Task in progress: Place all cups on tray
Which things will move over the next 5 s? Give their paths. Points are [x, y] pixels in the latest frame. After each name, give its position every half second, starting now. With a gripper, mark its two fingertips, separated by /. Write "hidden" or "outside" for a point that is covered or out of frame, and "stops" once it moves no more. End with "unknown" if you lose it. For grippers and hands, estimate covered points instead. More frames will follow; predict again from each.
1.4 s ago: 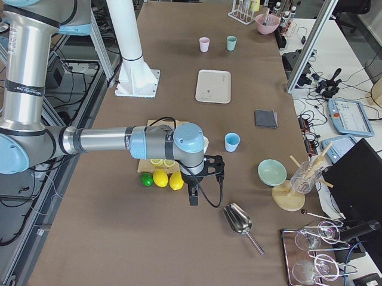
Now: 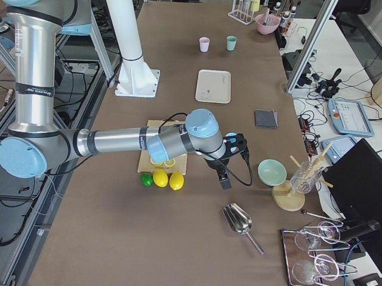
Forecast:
green cup: [232, 43] [232, 43] [232, 43] [232, 43] [231, 43] [229, 45] [226, 54] [223, 63] [221, 70] stops
robot's left gripper: outside outside/[229, 2] [232, 16]/[230, 21] [231, 28]/[229, 32] [230, 34]/[228, 37] [229, 38]/[229, 38] [232, 42]/[232, 42] [224, 58]/[224, 58] [220, 64]/[220, 64] [222, 54]/[222, 58] [217, 29]/[215, 36]
robot's right gripper: [222, 165]/[228, 186] [236, 141]/[238, 159] [238, 127]/[238, 143] stops

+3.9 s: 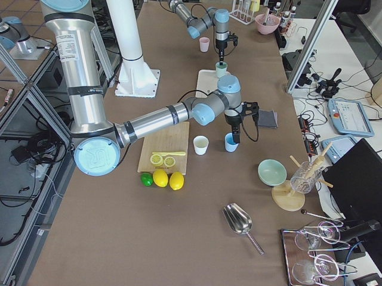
pink cup: [204, 44] [204, 44] [204, 44] [204, 44] [204, 44] [204, 44] [207, 46] [209, 52] [208, 63] [207, 67] [206, 71]
robot's left gripper: [220, 64]/[220, 64] [222, 58]/[222, 62] [219, 32]/[217, 38] [212, 28]/[209, 35] [210, 31]/[207, 37] [206, 36]/[203, 41] [205, 41]/[205, 41] [209, 47]/[209, 48] [208, 59]/[207, 60] [206, 65]/[206, 66] [209, 58]/[208, 62]

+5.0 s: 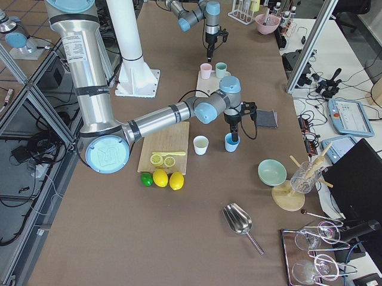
blue cup: [232, 142] [232, 142] [232, 142] [232, 142] [232, 142] [233, 126] [234, 107] [227, 93] [225, 93] [223, 93] [222, 92]
robot's left gripper: [210, 57]/[208, 62] [224, 32]/[221, 39] [229, 23]/[225, 29] [229, 22]/[226, 29] [229, 22]/[226, 29] [230, 20]/[227, 27] [233, 10]/[229, 17] stops
robot's right gripper: [234, 126]/[235, 140] [240, 127]/[242, 140] [238, 126]/[240, 140] [232, 137]/[234, 151] [232, 143]/[232, 149] [237, 131]/[237, 131] [233, 107]/[233, 108] [223, 93]/[223, 94] [222, 91]/[222, 92] [228, 84]/[227, 93] [226, 100]/[226, 113]

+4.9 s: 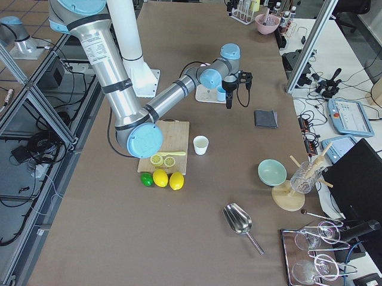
white cup: [201, 145] [201, 145] [201, 145] [201, 145] [201, 145] [201, 145] [201, 142] [201, 121] [201, 100] [201, 86] [202, 88]
robot's right gripper: [230, 93]/[229, 106] [212, 124]/[213, 138] [203, 141]/[205, 156] [205, 146]/[206, 155] [205, 140]/[206, 149] [202, 142]/[202, 151] [201, 145]/[202, 148] [210, 122]/[210, 122] [205, 92]/[205, 92] [202, 86]/[202, 86] [204, 88]/[204, 89]

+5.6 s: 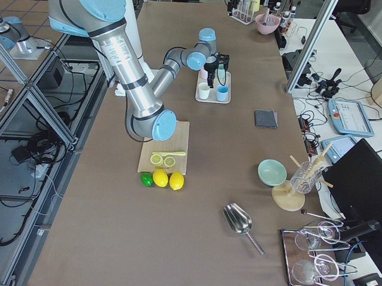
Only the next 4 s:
robot's left gripper: [233, 8]/[229, 14] outside/[226, 3] outside outside stops
robot's right gripper: [213, 79]/[212, 87] [230, 94]/[231, 106] [237, 123]/[242, 138] [215, 161]/[218, 180] [202, 187]/[202, 208] [200, 191]/[200, 212] stops

